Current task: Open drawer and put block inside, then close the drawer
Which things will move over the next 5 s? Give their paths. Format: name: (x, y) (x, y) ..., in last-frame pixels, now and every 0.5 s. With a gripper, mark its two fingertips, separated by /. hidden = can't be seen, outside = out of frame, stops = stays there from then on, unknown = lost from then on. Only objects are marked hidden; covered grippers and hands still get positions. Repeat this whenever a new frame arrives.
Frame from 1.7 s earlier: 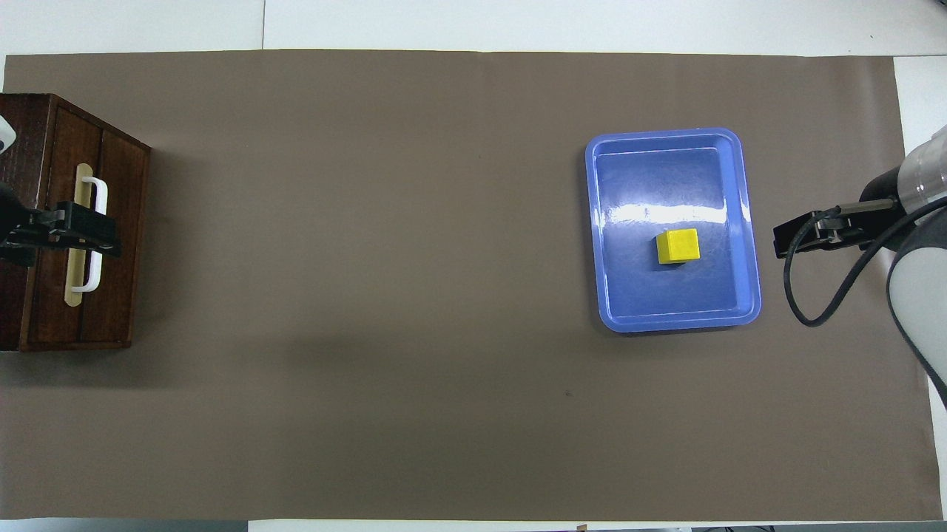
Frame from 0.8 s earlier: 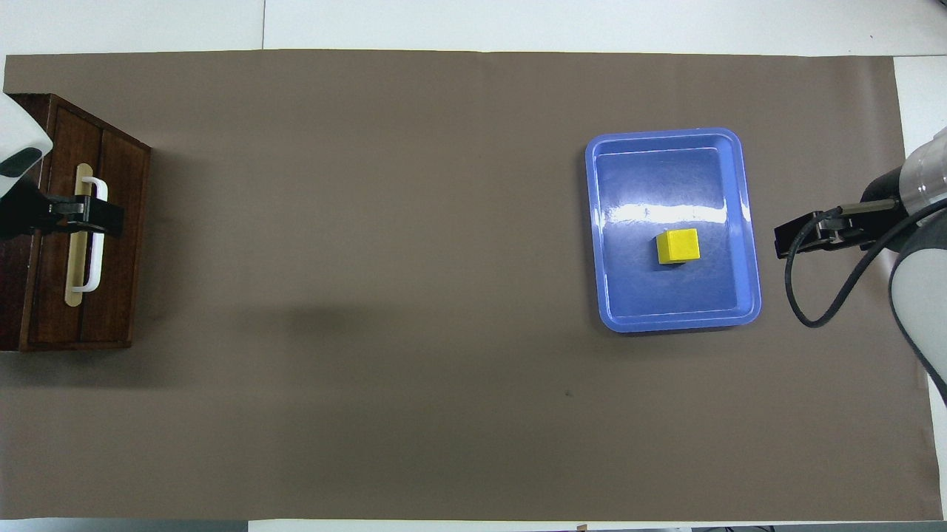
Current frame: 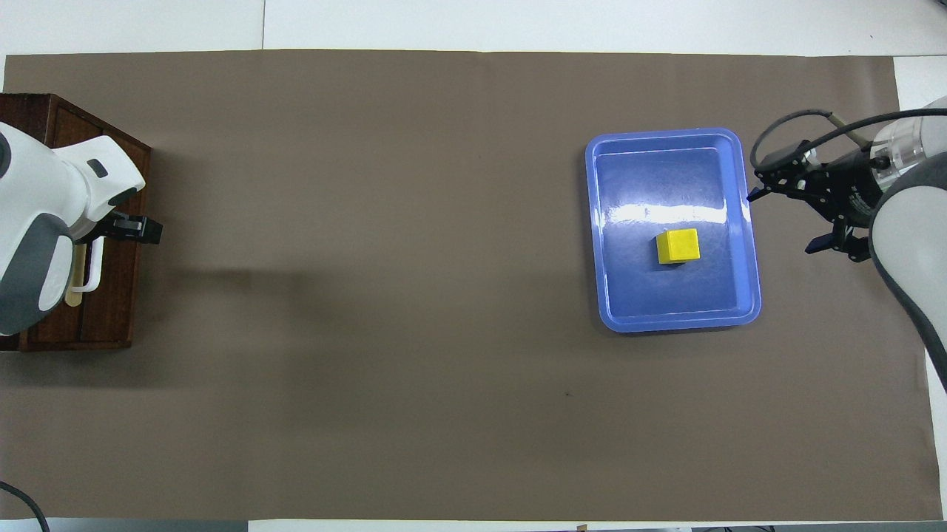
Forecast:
yellow block: (678, 245) (678, 245) (678, 245) (678, 245) (678, 245) (678, 245) (678, 245) (678, 245) (678, 245) (674, 245) (663, 223)
wooden drawer with white handle: (18, 228) (18, 228) (18, 228) (58, 227) (107, 226) stops
robot's left gripper: (142, 235)/(70, 224) (154, 233)/(86, 222) (161, 234)/(96, 223) (206, 224)/(143, 216) (262, 221)/(201, 217) (263, 219)/(201, 217) (259, 191)/(192, 201) (223, 191)/(158, 228) (217, 180)/(176, 242) (211, 177)/(195, 247) (214, 179)/(206, 249)
robot's right gripper: (808, 243)/(754, 195) (746, 228)/(736, 164) (724, 245)/(722, 187) (716, 260)/(713, 205) (707, 271)/(705, 218) (697, 276)/(696, 225) (687, 273)/(687, 222) (681, 272)/(682, 222) (678, 270)/(678, 225) (672, 262)/(671, 231) (669, 244)/(668, 213)

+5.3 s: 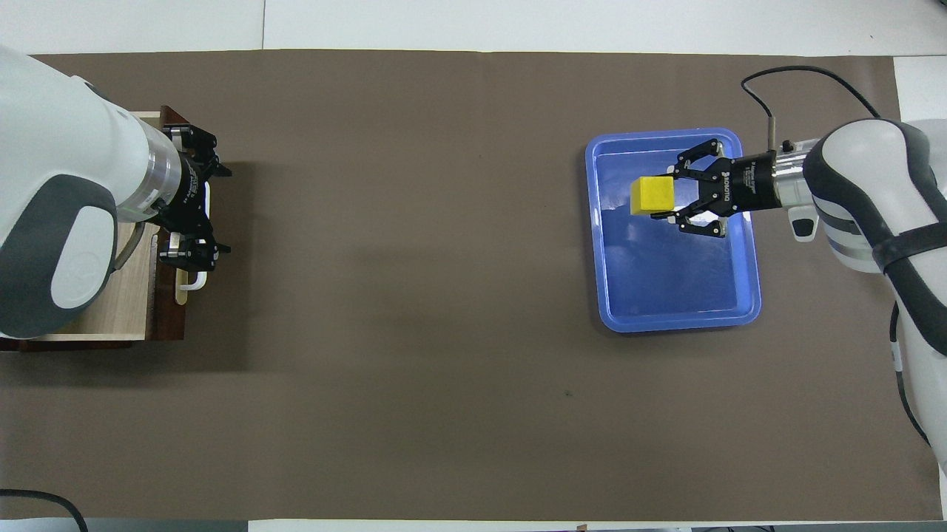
yellow block: (653, 195) (519, 188) (444, 210) (435, 213) (436, 213) (436, 214) (436, 214) (437, 215) (426, 214) (382, 206) (222, 183)
robot's left gripper: (222, 175)/(222, 246) (253, 182)/(256, 250) (345, 189)/(351, 251) (403, 193)/(408, 252) (424, 189)/(429, 247) (430, 199)/(432, 239) (430, 199)/(432, 239) (430, 199)/(432, 238) (426, 199)/(429, 234) (395, 193)/(399, 228) (239, 160)/(241, 200)
robot's right gripper: (651, 214)/(650, 181) (519, 210)/(519, 177) (451, 231)/(452, 197) (441, 233)/(442, 200) (440, 234)/(441, 201) (439, 236)/(440, 203) (439, 236)/(440, 203) (439, 236)/(440, 203) (454, 233)/(456, 189) (464, 227)/(467, 183) (558, 203)/(561, 149)

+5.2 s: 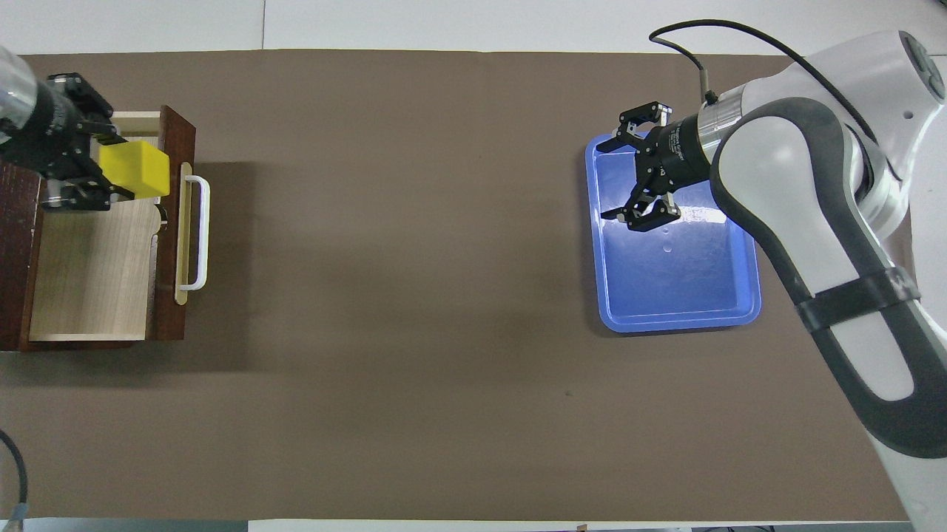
yellow block: (135, 170) (118, 198) (103, 224) (104, 240) (119, 245) (115, 247) (115, 247) (109, 247) hidden hidden hidden
wooden drawer with white handle: (114, 226) (114, 226) (114, 226) (114, 226) (114, 226) (114, 226) (114, 226) (98, 226) (43, 226) (18, 228) (18, 228)
robot's left gripper: (123, 152)/(124, 195) (78, 187)/(77, 226) (96, 216)/(96, 251) (100, 222)/(100, 257) (105, 219)/(104, 263) (122, 172)/(120, 239) (189, 195)/(187, 256) (158, 195)/(155, 256) (78, 194)/(75, 256) (60, 197)/(53, 259) (66, 212)/(19, 271)
robot's right gripper: (607, 214)/(602, 152) (732, 249)/(690, 188) (830, 263)/(754, 232) (834, 243)/(757, 246) (859, 238)/(782, 243) (863, 236)/(786, 241) (881, 229)/(804, 231) (878, 233)/(801, 235) (898, 238)/(818, 240) stops

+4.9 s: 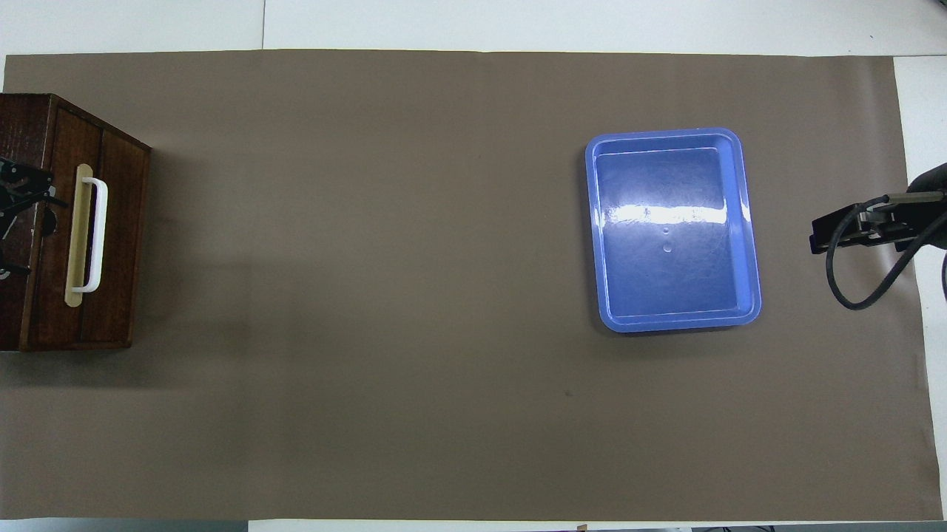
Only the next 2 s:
robot's left gripper: (56, 204)/(23, 266) (129, 251)/(55, 290) (130, 254)/(52, 273) (137, 258)/(58, 267) (138, 253)/(59, 261)

